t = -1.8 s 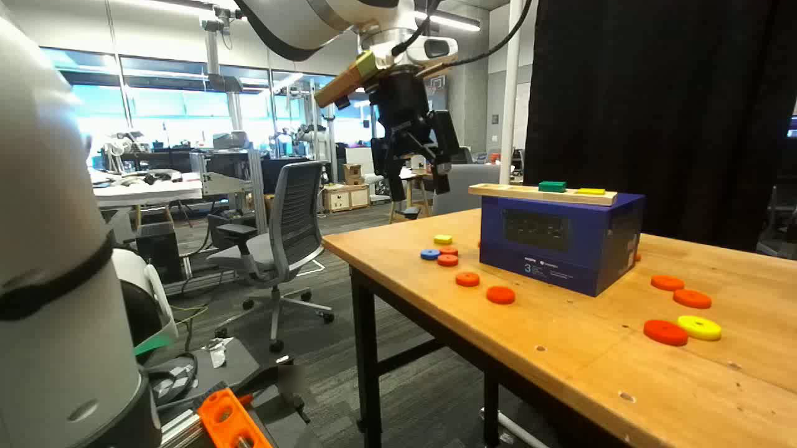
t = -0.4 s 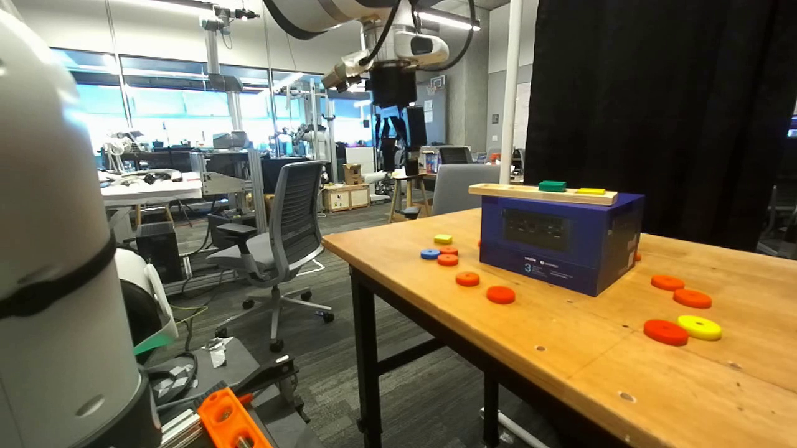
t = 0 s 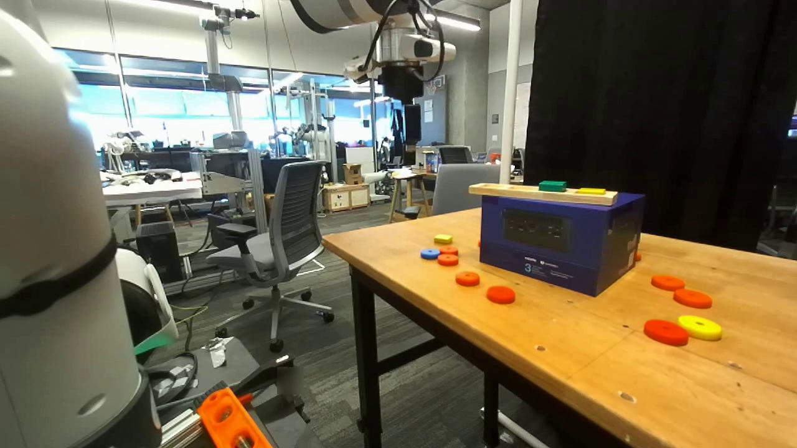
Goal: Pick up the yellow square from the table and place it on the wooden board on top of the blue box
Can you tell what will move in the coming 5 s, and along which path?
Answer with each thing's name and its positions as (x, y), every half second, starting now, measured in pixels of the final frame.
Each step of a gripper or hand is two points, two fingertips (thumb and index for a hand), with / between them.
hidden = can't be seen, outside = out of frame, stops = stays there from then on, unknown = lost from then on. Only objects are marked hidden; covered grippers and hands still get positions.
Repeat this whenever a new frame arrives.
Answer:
yellow square block: (443, 239) (443, 239) (443, 239) (443, 239) (443, 239) (443, 239) (443, 239) (443, 239) (446, 232) (455, 207) (467, 168)
gripper: (410, 164)/(399, 156) (424, 175)/(426, 161) (427, 195)/(437, 180) (437, 216)/(450, 203) (437, 227)/(450, 215) (436, 240)/(449, 229) (437, 244)/(447, 234) (440, 243)/(444, 239) (441, 240)/(445, 236) (453, 211)/(457, 208) (464, 169)/(468, 167)

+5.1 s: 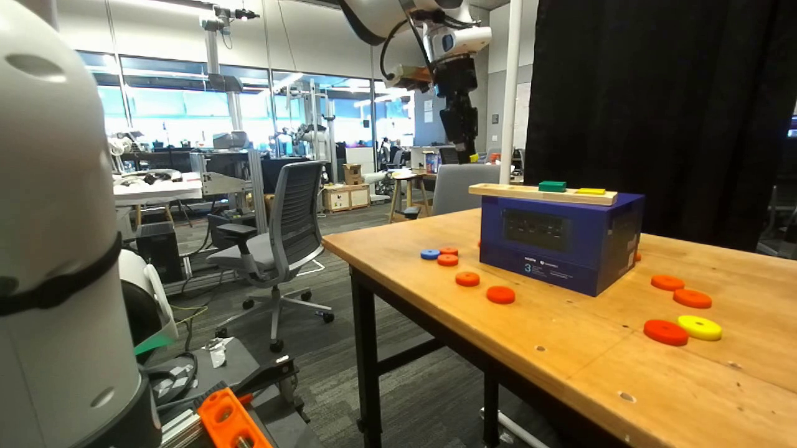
yellow square block: (470, 158) (492, 158) (514, 169) (518, 170) (522, 171) (524, 176) (527, 181) (528, 185) stops
human hand: outside outside (102, 128)/(116, 134) (104, 132)/(119, 138) (106, 136)/(122, 142) (107, 138)/(124, 144) (108, 140)/(126, 147) (108, 134)/(126, 140) (106, 110)/(124, 116) (79, 69)/(97, 75) outside
gripper: (467, 162)/(471, 160) (490, 163)/(495, 161) (509, 173)/(516, 172) (513, 176)/(520, 174) (517, 174)/(524, 172) (518, 180)/(525, 178) (520, 188)/(527, 185) (520, 188)/(532, 183) (515, 182)/(535, 174) (518, 136)/(535, 130) (505, 90)/(504, 95)

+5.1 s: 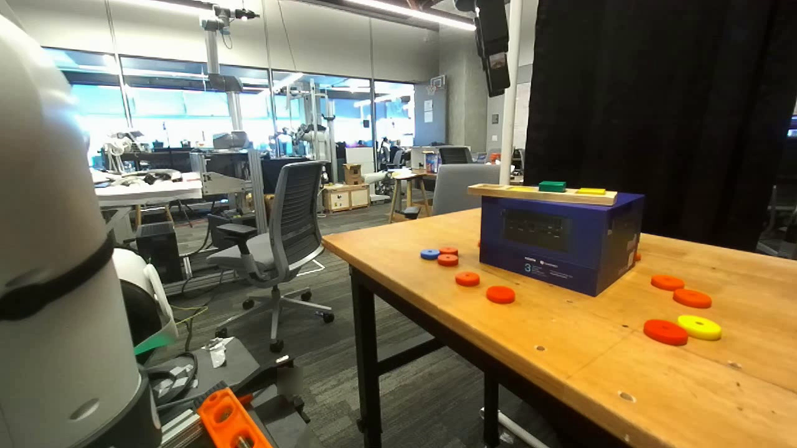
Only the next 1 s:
gripper: (503, 88)/(498, 95) (487, 119)/(453, 127) (469, 154)/(416, 155)

